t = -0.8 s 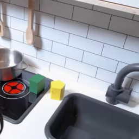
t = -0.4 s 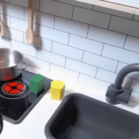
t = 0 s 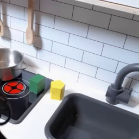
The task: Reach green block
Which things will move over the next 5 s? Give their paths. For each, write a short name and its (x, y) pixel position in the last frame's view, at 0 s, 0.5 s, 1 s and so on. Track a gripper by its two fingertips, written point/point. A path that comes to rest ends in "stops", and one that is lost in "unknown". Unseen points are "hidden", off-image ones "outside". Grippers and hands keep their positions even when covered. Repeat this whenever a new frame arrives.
gripper: outside outside/(7, 137) outside/(10, 113) outside/(17, 97) (1, 81)/(21, 88) (6, 77)/(25, 83) (11, 72)/(29, 78) (15, 71)/(32, 77) (17, 73)/(33, 78) (24, 75)/(40, 81) (27, 77)/(41, 82)

